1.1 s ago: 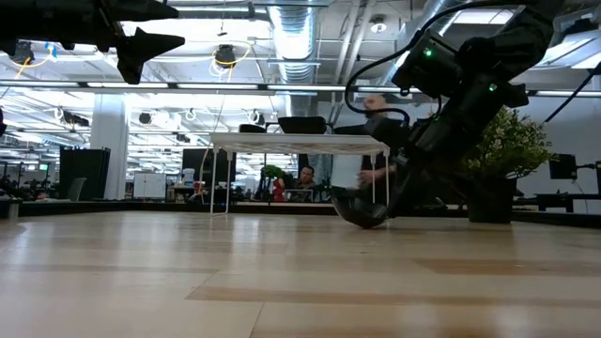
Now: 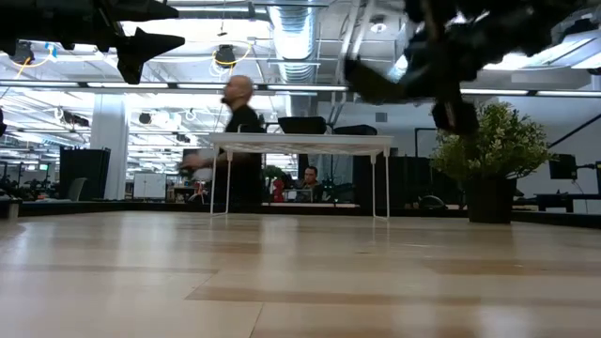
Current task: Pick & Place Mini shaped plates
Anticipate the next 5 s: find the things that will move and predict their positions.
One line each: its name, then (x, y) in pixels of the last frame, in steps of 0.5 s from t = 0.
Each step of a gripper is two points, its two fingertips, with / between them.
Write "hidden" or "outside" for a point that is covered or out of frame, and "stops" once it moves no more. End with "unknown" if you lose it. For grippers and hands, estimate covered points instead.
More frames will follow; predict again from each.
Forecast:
small black shaped plate: (373, 83) (370, 60) (366, 38) (363, 41) (358, 84) (356, 111) (355, 117) (354, 122) (353, 124) (353, 126) (351, 128)
robot's right gripper: (388, 101)/(388, 101) outside (386, 12)/(386, 12) (375, 39)/(375, 39) (365, 79)/(365, 79) (375, 108)/(375, 108) (373, 110)/(373, 110) (371, 123)/(371, 123) (370, 123)/(370, 123) (369, 122)/(370, 123) (367, 119)/(372, 123)

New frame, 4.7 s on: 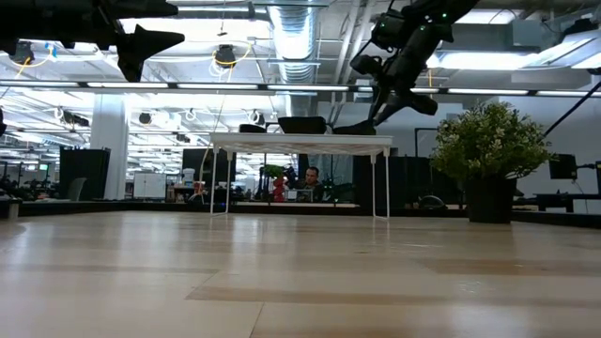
robot's left gripper: (186, 57)/(180, 36) (186, 57)/(180, 35) (186, 57)/(180, 35) (186, 57)/(180, 35) (186, 57)/(180, 35) (185, 57)/(179, 35) (173, 64)/(166, 42) (160, 65)/(152, 45) (160, 88)/(152, 70) (161, 101)/(153, 84) (162, 105)/(154, 90)
robot's right gripper: (367, 121)/(372, 124) (366, 118)/(371, 122) (368, 117)/(374, 122) (387, 57)/(389, 61) (446, 35)/(448, 39) (455, 49)/(456, 55) (476, 42)/(476, 50) (489, 55)/(489, 62) (469, 88)/(469, 95) (459, 107)/(459, 113) (457, 104)/(457, 111)

